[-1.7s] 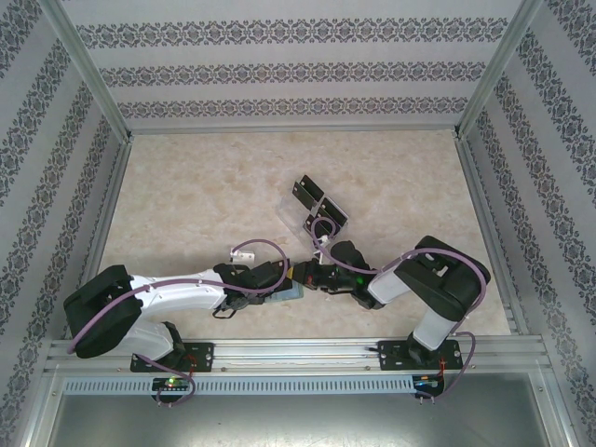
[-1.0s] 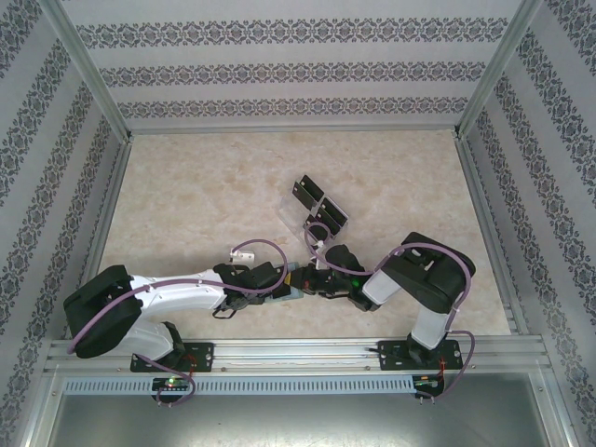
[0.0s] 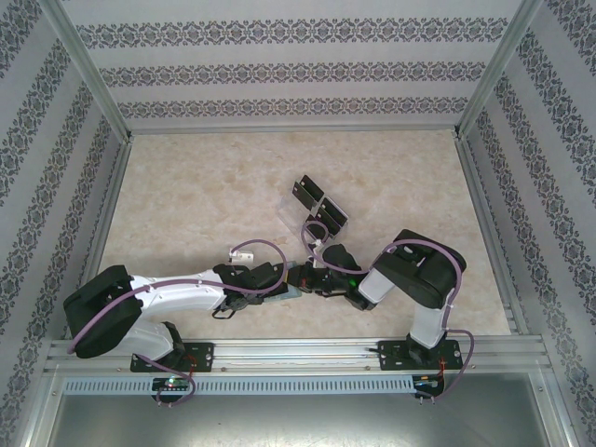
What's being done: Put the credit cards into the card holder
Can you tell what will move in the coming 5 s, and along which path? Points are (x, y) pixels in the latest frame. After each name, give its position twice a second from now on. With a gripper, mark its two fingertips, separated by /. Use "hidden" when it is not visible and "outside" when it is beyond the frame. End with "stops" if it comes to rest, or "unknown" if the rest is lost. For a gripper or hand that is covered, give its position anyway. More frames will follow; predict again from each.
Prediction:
black credit card: (278, 279) (277, 280) (275, 280) (274, 280) (273, 281) (273, 281) (270, 280) (265, 281) (268, 280) stops
robot's right gripper: (283, 279)/(283, 279) (282, 280)/(282, 280) (281, 280)/(282, 280) (279, 279)/(279, 279) (279, 280)/(279, 280) (278, 281)/(279, 281) (276, 280)/(276, 280) (271, 281)/(271, 281) (273, 280)/(274, 280) stops

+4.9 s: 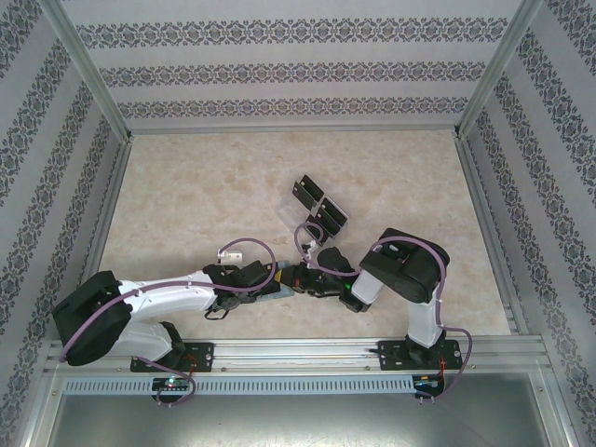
robot's right gripper: (277, 277)/(277, 277) (273, 278)/(273, 278) (277, 279)/(278, 279) (274, 279)/(274, 279) (274, 279)/(274, 279) (270, 280)/(270, 280) (267, 279)/(271, 281) (273, 280)/(279, 282) (280, 282)/(289, 283) (277, 285)/(286, 286) (273, 287)/(283, 287)

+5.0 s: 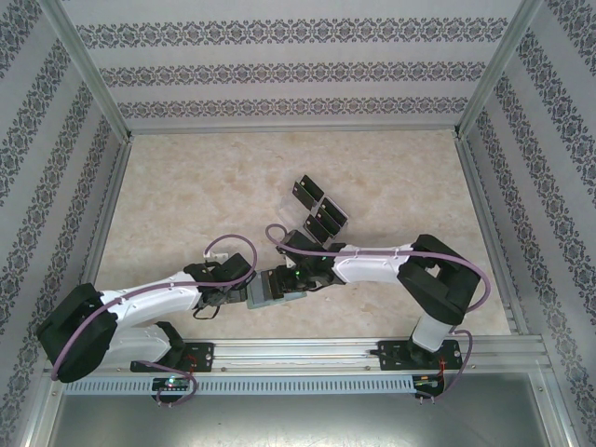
robot's left gripper: (209, 291)/(237, 288) (209, 291)/(238, 288) (210, 291)/(238, 288) (210, 291)/(238, 288) (210, 291)/(238, 288) (210, 291)/(238, 288) (210, 291)/(238, 288) (210, 291)/(238, 288) (216, 278)/(246, 276) (220, 278)/(250, 277) (232, 274)/(262, 269)
robot's right gripper: (273, 287)/(283, 287) (267, 289)/(277, 287) (262, 290)/(273, 288) (265, 288)/(275, 285) (263, 286)/(274, 283) (262, 287)/(272, 284) (260, 288)/(270, 285) (265, 284)/(277, 281) (294, 273)/(306, 271) (298, 275)/(309, 274) (307, 275)/(317, 273)

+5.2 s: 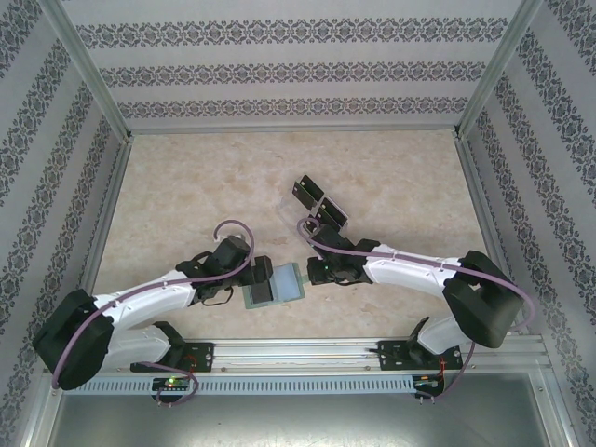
green card holder: (274, 286) (274, 286) (277, 284) (288, 284) stops
robot's left gripper: (237, 272)/(266, 267) (241, 276)/(270, 271) (254, 266)/(281, 263) (285, 266)/(312, 265) (294, 263)/(321, 261) (292, 245)/(319, 241) (255, 232)/(286, 227) (234, 265)/(266, 266) (244, 269)/(275, 273) stops
robot's right gripper: (313, 273)/(316, 273) (317, 276)/(318, 276) (316, 276)/(317, 275) (317, 276)/(323, 276) (328, 277)/(337, 277) (308, 286)/(311, 285) (292, 288)/(292, 288) (294, 292)/(294, 292) (294, 290)/(294, 290) (294, 289)/(294, 289) (305, 267)/(312, 267)

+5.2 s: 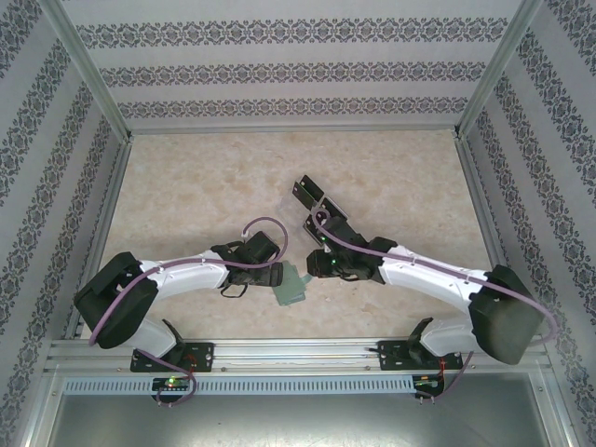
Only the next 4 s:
robot's right gripper: (311, 266)/(319, 266) (312, 272)/(317, 271) (311, 274)/(316, 273) (309, 271)/(315, 270) (311, 274)/(315, 273) (310, 273)/(315, 273) (310, 272)/(313, 271) (310, 272)/(311, 272) (299, 271)/(299, 271)

